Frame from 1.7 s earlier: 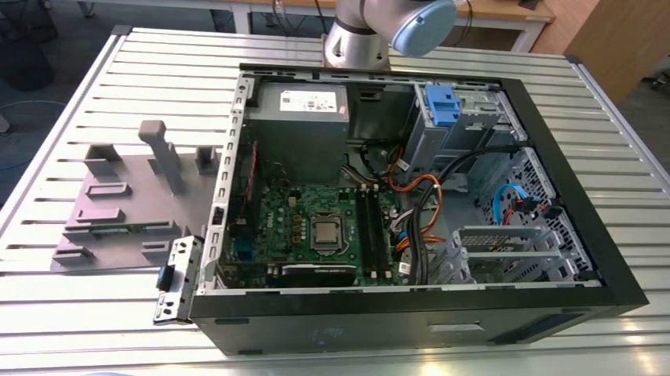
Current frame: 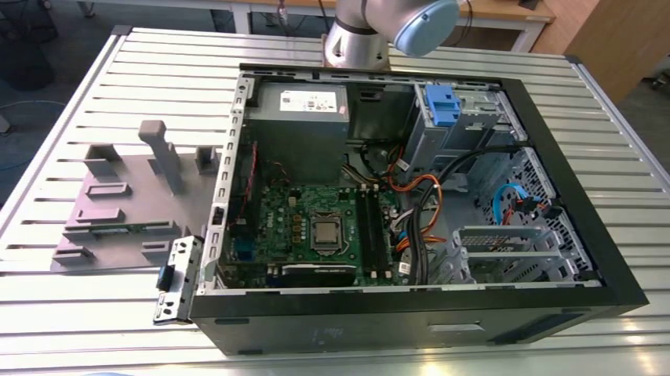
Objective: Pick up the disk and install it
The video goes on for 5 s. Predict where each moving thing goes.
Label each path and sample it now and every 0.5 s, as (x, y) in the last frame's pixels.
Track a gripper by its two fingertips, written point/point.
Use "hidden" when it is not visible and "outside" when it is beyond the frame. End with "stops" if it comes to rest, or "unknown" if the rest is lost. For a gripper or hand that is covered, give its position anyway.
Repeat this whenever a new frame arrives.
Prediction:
hard disk in blue caddy: hidden hidden hidden hidden (134, 1) (126, 4) (121, 8) (125, 12) (128, 16) (131, 21) (134, 25)

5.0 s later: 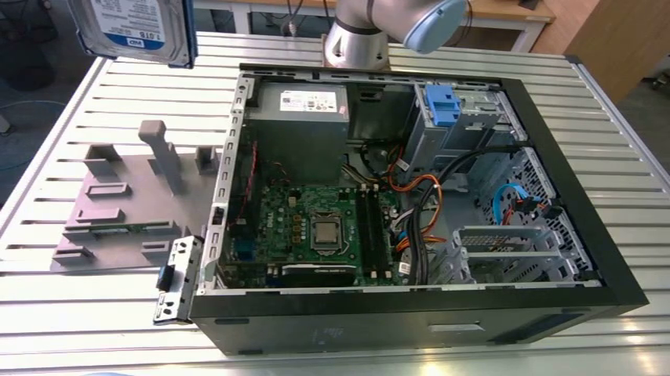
hard disk in blue caddy: (134, 25) (143, 30) (152, 33) (161, 35) (166, 35) (172, 36) (178, 36) (184, 37) (188, 37) (192, 37) (197, 37)

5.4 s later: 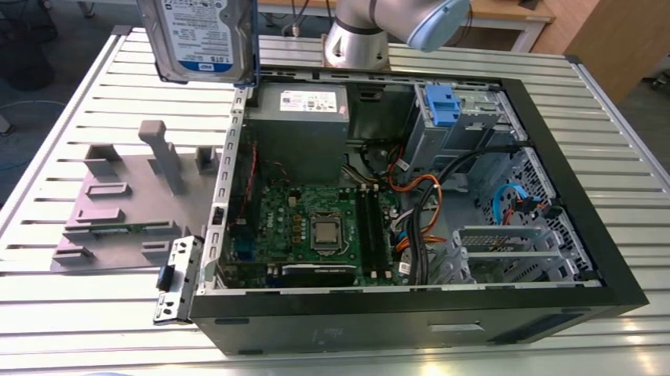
hard disk in blue caddy: (200, 37) (205, 37) (210, 37) (215, 38) (220, 38) (224, 38) (229, 38) (233, 38) (239, 39) (243, 39) (248, 39)

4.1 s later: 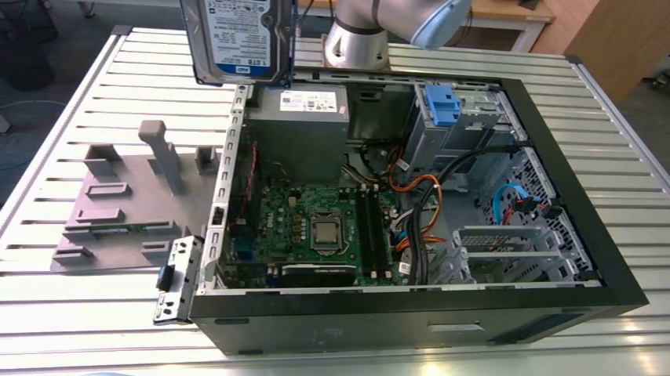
hard disk in blue caddy: (240, 39) (244, 39) (249, 39) (254, 39) (258, 39) (263, 39) (268, 39) (273, 40) (278, 40) (283, 40) (287, 40)
gripper: outside outside outside outside/(232, 0) outside/(237, 1) outside/(242, 1) outside/(248, 2) outside/(254, 2) outside/(259, 3) outside/(265, 3) outside/(270, 4)

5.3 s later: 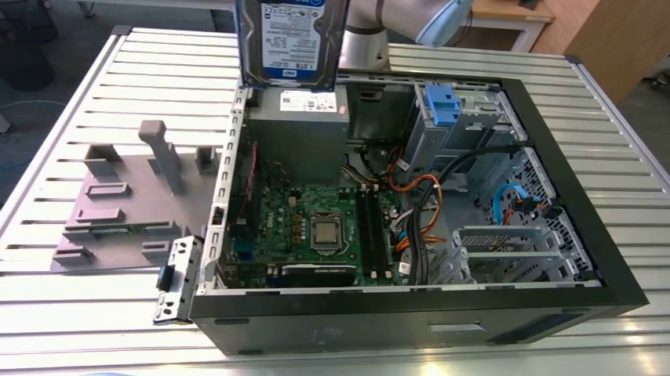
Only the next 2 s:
hard disk in blue caddy: (290, 40) (295, 40) (299, 40) (304, 41) (308, 41)
gripper: outside/(273, 4) outside/(278, 5) outside/(283, 5) outside/(288, 5) outside/(292, 6)

